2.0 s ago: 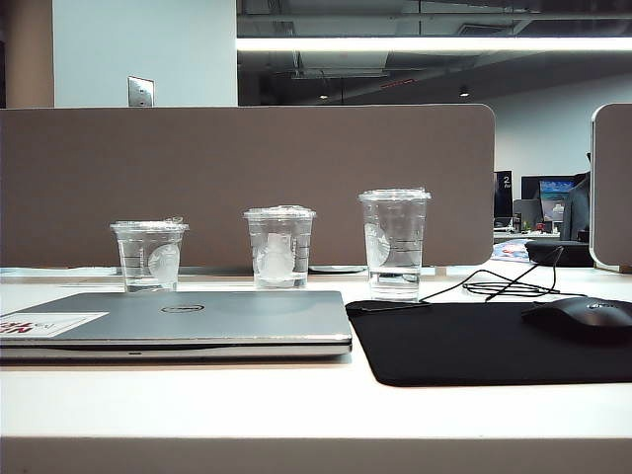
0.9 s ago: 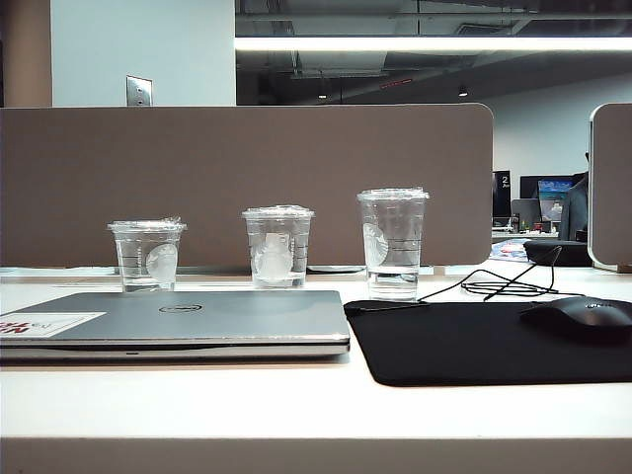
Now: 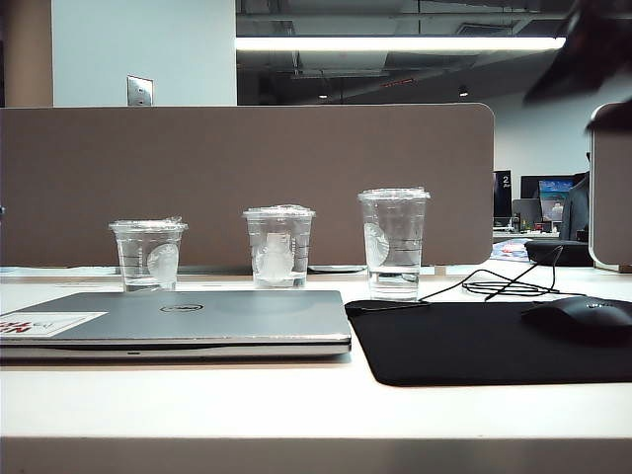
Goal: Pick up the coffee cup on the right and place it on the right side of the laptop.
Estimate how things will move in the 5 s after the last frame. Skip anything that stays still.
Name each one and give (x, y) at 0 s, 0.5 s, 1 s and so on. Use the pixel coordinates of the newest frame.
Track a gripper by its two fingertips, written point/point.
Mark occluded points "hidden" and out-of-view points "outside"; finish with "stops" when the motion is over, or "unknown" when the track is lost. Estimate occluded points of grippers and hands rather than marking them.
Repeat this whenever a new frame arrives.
tall clear plastic coffee cup: (394, 244) (394, 244) (393, 244) (388, 243) (383, 243) (379, 243) (379, 243) (379, 243) (379, 242) (378, 239) (389, 211)
robot's right gripper: (528, 100)/(591, 126) (417, 230)/(462, 235) (393, 273)/(435, 274) (375, 269)/(415, 269) (368, 267)/(407, 267) (364, 270)/(405, 269) (365, 270)/(404, 269) (370, 270)/(399, 269) (370, 267)/(400, 269) (368, 265)/(397, 268) (377, 234)/(407, 238)

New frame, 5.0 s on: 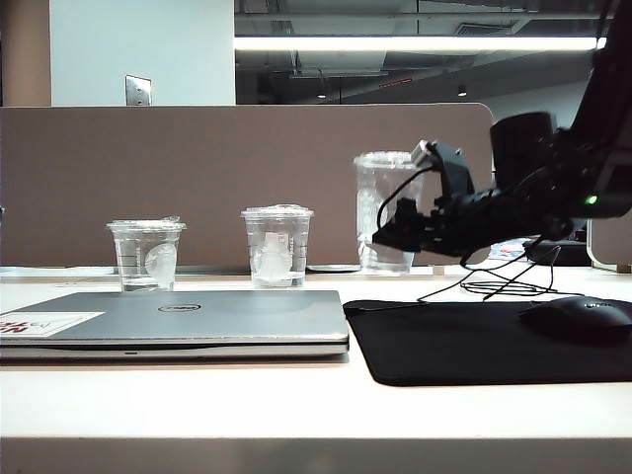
tall clear plastic coffee cup: (388, 212) (408, 189) (426, 204) (421, 216) (422, 237) (422, 246) stops
robot's right gripper: (376, 236)/(406, 240) (395, 218)/(427, 223) (411, 235)/(446, 245) (406, 248)/(444, 254) (410, 279)/(449, 283) (402, 281)/(454, 286) (414, 292)/(468, 298) (454, 240)/(513, 253) (501, 155)/(504, 157) (511, 121)/(511, 122) (510, 121)/(511, 122)

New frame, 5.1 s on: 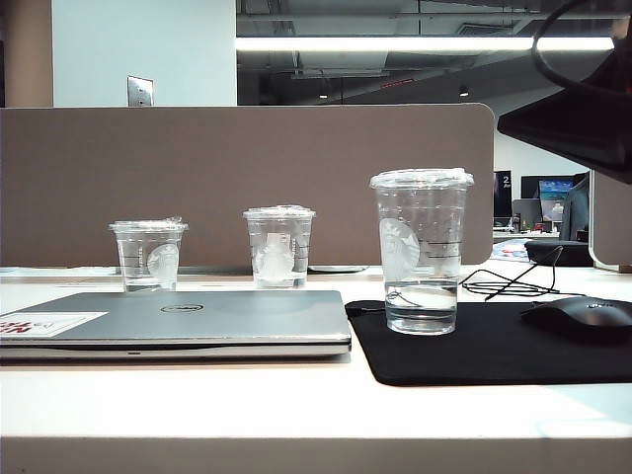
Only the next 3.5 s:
robot's right gripper: (510, 121)/(511, 122) (519, 148)/(520, 148) outside outside outside outside outside outside

